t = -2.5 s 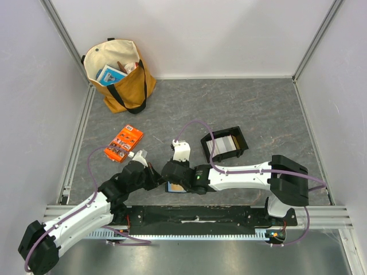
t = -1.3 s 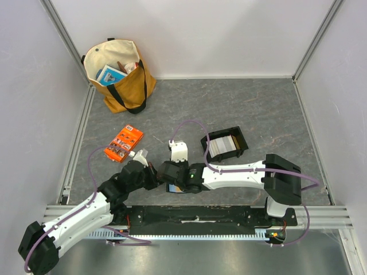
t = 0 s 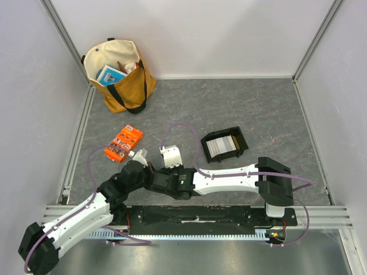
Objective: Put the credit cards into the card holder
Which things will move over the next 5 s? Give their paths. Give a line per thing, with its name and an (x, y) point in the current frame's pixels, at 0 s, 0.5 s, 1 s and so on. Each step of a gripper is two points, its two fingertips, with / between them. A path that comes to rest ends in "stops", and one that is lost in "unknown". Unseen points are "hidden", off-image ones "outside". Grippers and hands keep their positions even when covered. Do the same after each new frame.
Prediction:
gold credit card: hidden hidden hidden hidden hidden (186, 174) (185, 178) (183, 180) (182, 181) (179, 182) (178, 182)
robot's right gripper: (175, 173)/(175, 173) (175, 170)/(175, 170) (173, 173)/(173, 173) (178, 174)/(178, 174) (190, 173)/(190, 173) (189, 172)/(189, 172) (185, 177)/(185, 177) (183, 181)/(183, 181) (183, 182)/(183, 182) (178, 182)/(178, 182) (182, 179)/(188, 180)

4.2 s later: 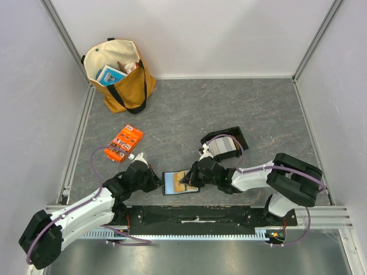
robot's right gripper: (181, 182)/(181, 182) (180, 182)/(183, 182) (179, 179)/(185, 180) (175, 182)/(179, 182) (192, 146)/(201, 146) (225, 138)/(235, 138) (226, 138)/(236, 138) (230, 138)/(232, 138) (229, 139)/(231, 139) (231, 139)/(231, 139) (234, 140)/(234, 140)

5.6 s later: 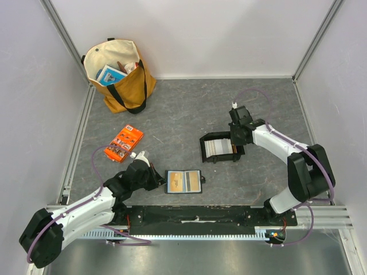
gold credit card: (234, 146) (235, 146) (233, 139) (188, 160) (176, 172) (175, 171) (174, 169) (174, 171) hidden hidden hidden
robot's right gripper: (235, 143)/(236, 143) (238, 146)/(238, 146) (233, 130)/(233, 130) (186, 160)/(186, 160) (175, 169)/(175, 169) (174, 169)/(174, 169) (173, 167)/(173, 167) (174, 169)/(174, 169) (172, 169)/(172, 169) (170, 171)/(170, 171) (175, 171)/(175, 171)

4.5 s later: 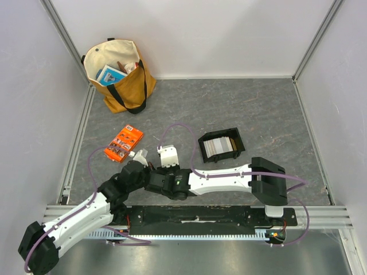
robot's right gripper: (170, 171)/(170, 171) (176, 171)/(176, 171) (171, 170)/(171, 170) (172, 171)/(172, 171) (172, 173)/(172, 173) (171, 173)/(171, 173) (177, 171)/(177, 171) (193, 168)/(193, 168) (188, 174)/(188, 174) (186, 177)/(186, 177) (187, 180)/(187, 180)

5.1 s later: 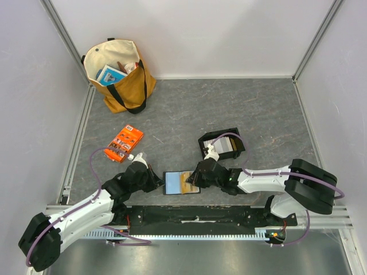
gold credit card: (185, 183) (183, 182) (181, 182) (180, 182) (177, 182) stops
robot's right gripper: (187, 180)/(187, 180) (185, 180)/(185, 180) (181, 180)/(181, 180) (184, 179)/(191, 180) (178, 179)/(185, 180) (175, 181)/(180, 181) (176, 178)/(182, 177) (201, 142)/(210, 142) (223, 136)/(233, 136) (225, 139)/(235, 139) (224, 140)/(231, 140)

